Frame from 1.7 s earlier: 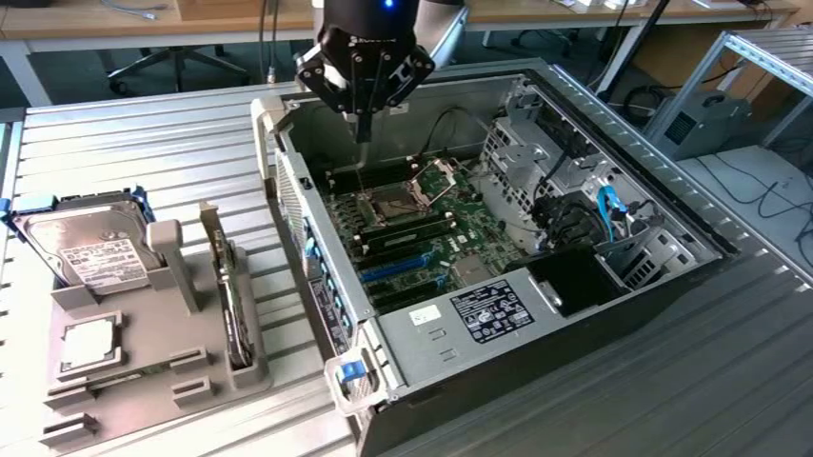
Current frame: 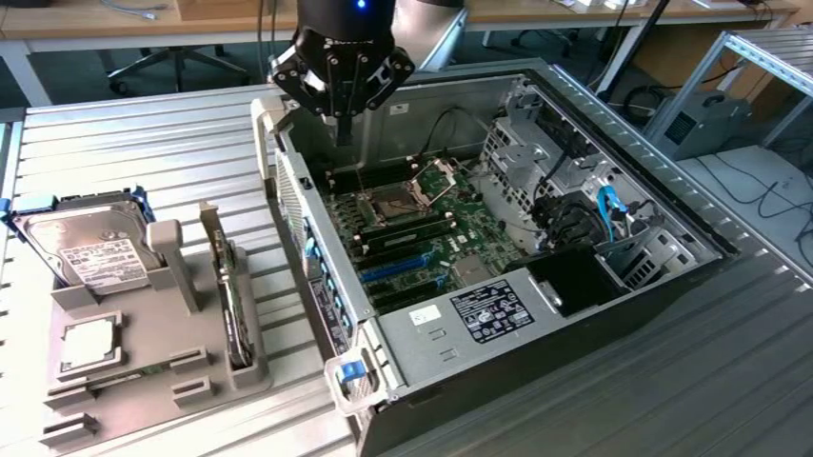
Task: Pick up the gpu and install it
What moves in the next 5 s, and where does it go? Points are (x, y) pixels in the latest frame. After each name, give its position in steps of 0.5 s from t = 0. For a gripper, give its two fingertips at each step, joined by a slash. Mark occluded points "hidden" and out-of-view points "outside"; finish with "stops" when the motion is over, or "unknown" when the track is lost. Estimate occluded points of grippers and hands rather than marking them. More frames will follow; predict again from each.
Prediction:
gripper: (342, 140)/(342, 140) (338, 141)/(337, 141) (332, 142)/(331, 142) (328, 143)/(328, 143) (326, 143)/(325, 143) (323, 144)/(323, 144) (321, 144)/(320, 144) (318, 145)/(317, 145) (314, 145)/(313, 146) (311, 146)/(310, 146) (307, 147)/(306, 147)

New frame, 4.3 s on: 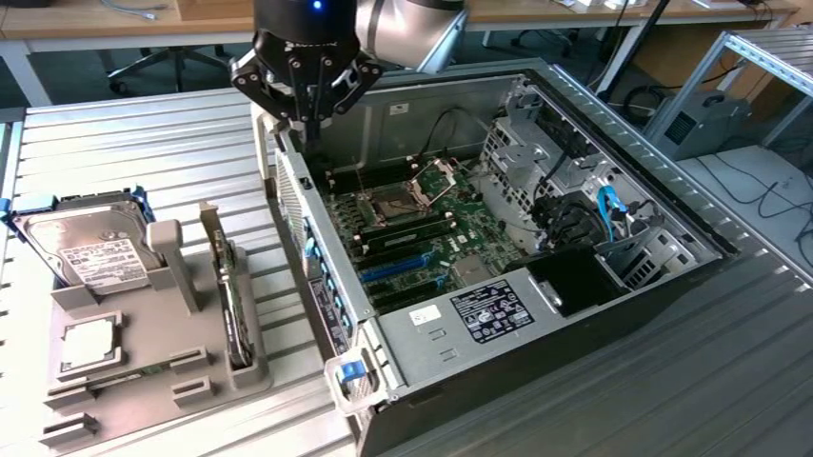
gripper: (312, 146)/(312, 146) (308, 146)/(307, 146) (305, 147)/(305, 147) (302, 147)/(302, 147) (299, 148)/(298, 148) (296, 149)/(295, 149) (293, 149)/(292, 149) (290, 150)/(289, 150) (287, 150)/(286, 150) (283, 151)/(282, 151) (280, 151)/(279, 151)

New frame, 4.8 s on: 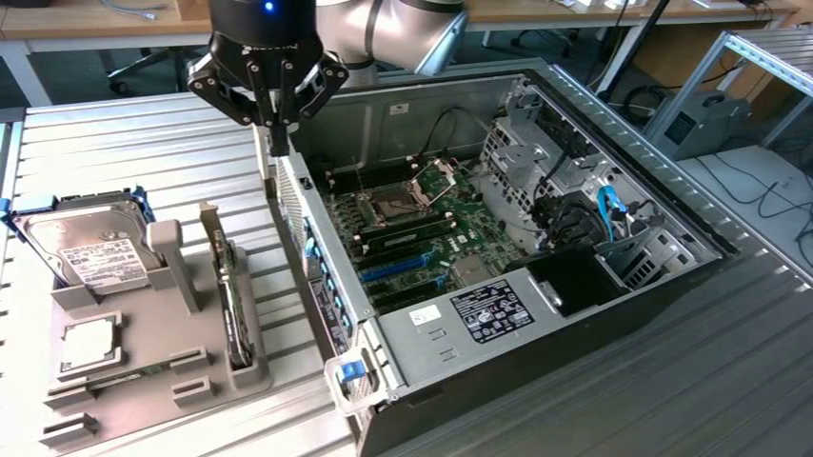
gripper: (281, 151)/(280, 151) (275, 152)/(274, 152) (248, 157)/(247, 157) (242, 158)/(242, 158) (238, 159)/(237, 159) (233, 160)/(232, 160) (229, 160)/(228, 160) (224, 161)/(224, 161) (219, 162)/(218, 162) (215, 163)/(214, 163) (211, 163)/(211, 163)

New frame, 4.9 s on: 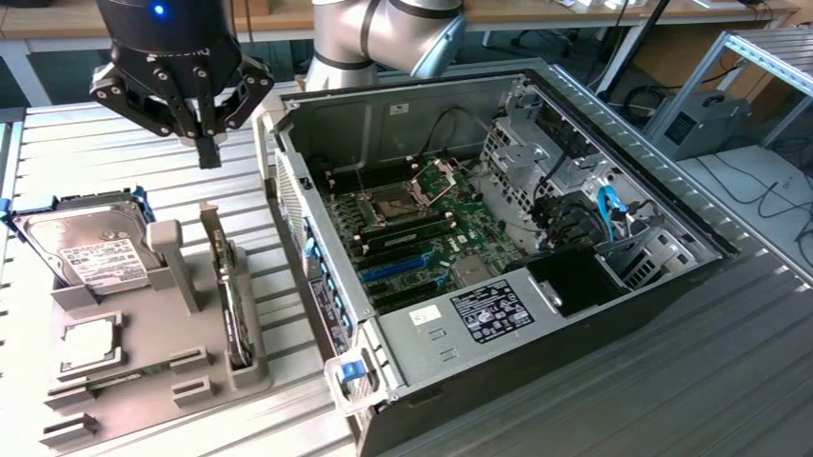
gripper: (212, 163)/(211, 163) (208, 164)/(208, 164) (204, 164)/(204, 165) (199, 165)/(199, 165) (195, 166)/(195, 166) (191, 167)/(190, 167) (186, 168)/(185, 168) (182, 168)/(181, 168) (177, 169)/(176, 169) (172, 170)/(172, 170) (168, 171)/(167, 171)

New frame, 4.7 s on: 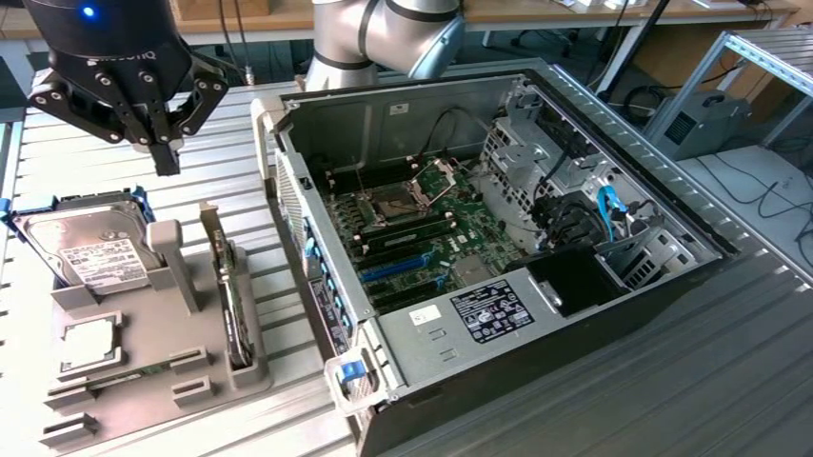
gripper: (171, 170)/(170, 170) (165, 171)/(165, 171) (158, 172)/(157, 173) (153, 173)/(152, 174) (148, 174)/(147, 174) (143, 175)/(142, 175) (138, 176)/(137, 176) (133, 177)/(132, 177) (129, 178)/(128, 178) (124, 178)/(123, 179) (121, 179)/(121, 179)

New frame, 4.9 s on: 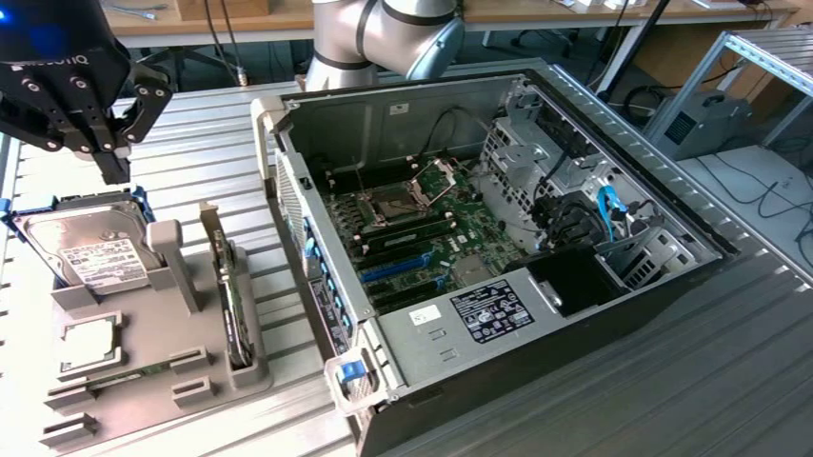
gripper: (121, 179)/(121, 179) (121, 179)/(120, 179) (122, 182)/(121, 182) (122, 185)/(121, 185) (122, 188)/(121, 188) (123, 193)/(122, 193) (123, 197)/(122, 197) (123, 200)/(123, 200) (124, 205)/(123, 205) stops

